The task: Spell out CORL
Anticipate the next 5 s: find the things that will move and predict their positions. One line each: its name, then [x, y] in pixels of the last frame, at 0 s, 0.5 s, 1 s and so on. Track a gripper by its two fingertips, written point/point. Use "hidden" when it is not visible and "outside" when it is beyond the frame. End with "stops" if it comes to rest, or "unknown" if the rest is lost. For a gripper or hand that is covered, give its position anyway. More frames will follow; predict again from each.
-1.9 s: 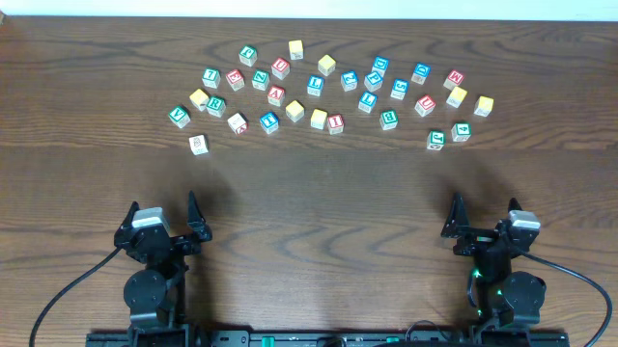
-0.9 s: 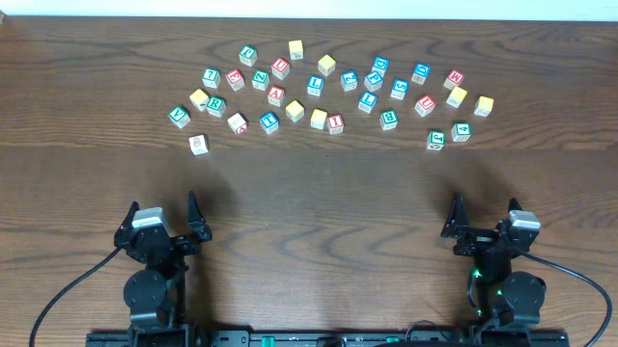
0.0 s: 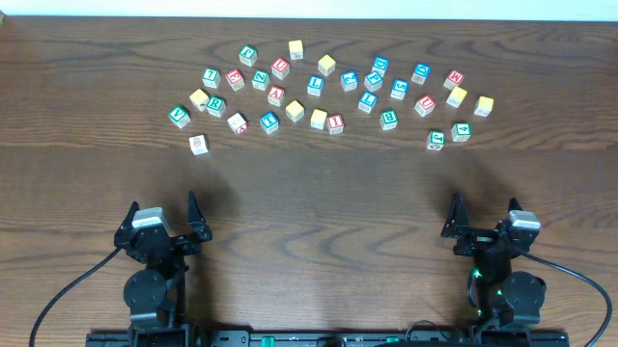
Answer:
robot's left gripper: [137, 203]/[190, 195] [137, 203]/[190, 195] [137, 203]/[190, 195] [137, 203]/[190, 195] [137, 203]/[190, 195] [137, 203]/[190, 195] [137, 203]/[190, 195] [138, 202]/[190, 194] [135, 178]/[192, 176] [140, 128]/[197, 130] [145, 104]/[199, 105]

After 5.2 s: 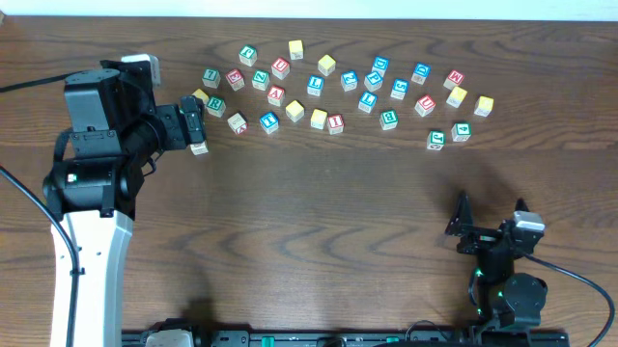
robot's left gripper: [145, 105]/[199, 106] [145, 104]/[199, 105] [145, 104]/[199, 105] [145, 104]/[199, 105] [145, 104]/[199, 105] [145, 104]/[199, 105] [145, 104]/[199, 105] [142, 96]/[197, 95] [191, 66]/[235, 70] [270, 111]/[302, 120] [285, 115]/[315, 125]
robot's right gripper: [463, 191]/[515, 198] [456, 188]/[507, 190] [449, 137]/[500, 136] [437, 99]/[486, 98] [436, 91]/[484, 90] [430, 89]/[476, 87] [430, 87]/[476, 85] [422, 81]/[467, 81] [410, 74]/[453, 77] [425, 84]/[470, 89] [425, 84]/[470, 89]

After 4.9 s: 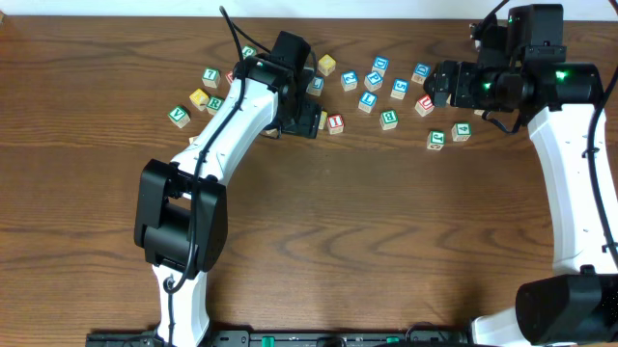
yellow letter block: [319, 119] [319, 119] hidden hidden hidden hidden hidden hidden hidden hidden [291, 150]
robot's left gripper: [284, 119]/[313, 129] [294, 106]/[321, 115] [299, 110]/[326, 119] [299, 114]/[325, 124] [302, 112]/[327, 121] [304, 111]/[329, 120] [312, 112]/[332, 120] [312, 113]/[325, 117] [310, 114]/[322, 118] [291, 115]/[305, 118] [281, 151]/[295, 153]

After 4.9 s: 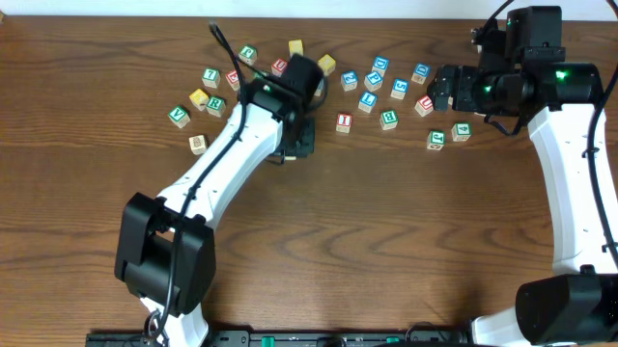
yellow letter block: [291, 150] hidden [277, 158] stops
robot's left gripper: [282, 145]/[296, 147] [284, 154]/[297, 154] [270, 156]/[281, 156] [272, 156]/[283, 158] [273, 154]/[284, 156] [271, 156]/[288, 159] [273, 155]/[286, 158] [271, 154]/[289, 158] [277, 140]/[298, 145] [247, 115]/[268, 117] [255, 142]/[263, 144]

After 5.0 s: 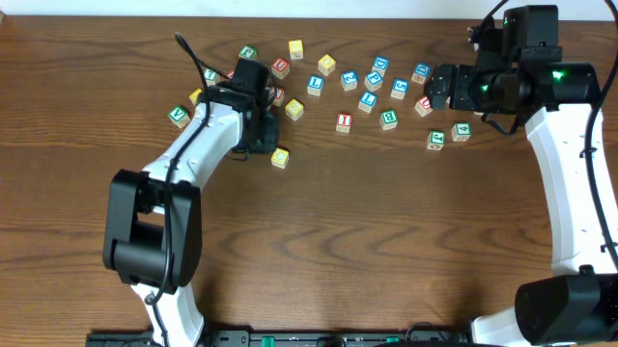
robot's left gripper: [255, 142]/[263, 144] [257, 153]/[259, 153] [266, 157]/[268, 158] [268, 158]/[270, 158] [270, 159]/[271, 160] [270, 160]/[271, 160] [270, 161]/[271, 162] [270, 162]/[271, 162] [277, 163]/[278, 163] [279, 156]/[281, 156] [280, 154]/[281, 154]

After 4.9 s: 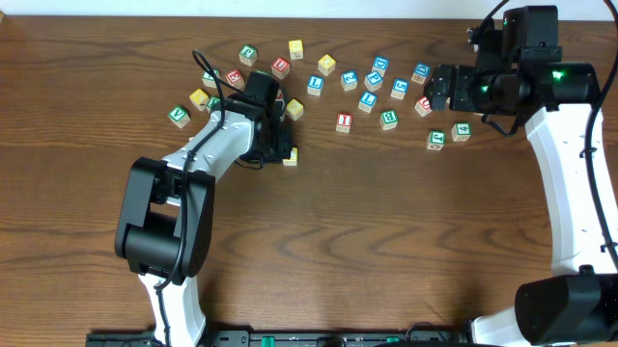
robot's left gripper: [280, 154]/[281, 154] [269, 154]/[271, 154] [240, 127]/[241, 127] [239, 116]/[241, 116] [273, 111]/[274, 111] [290, 127]/[291, 127] [289, 134]/[290, 135] [289, 134]/[291, 135] [289, 138]/[290, 138] [289, 143]/[290, 143] [289, 143]/[290, 143]

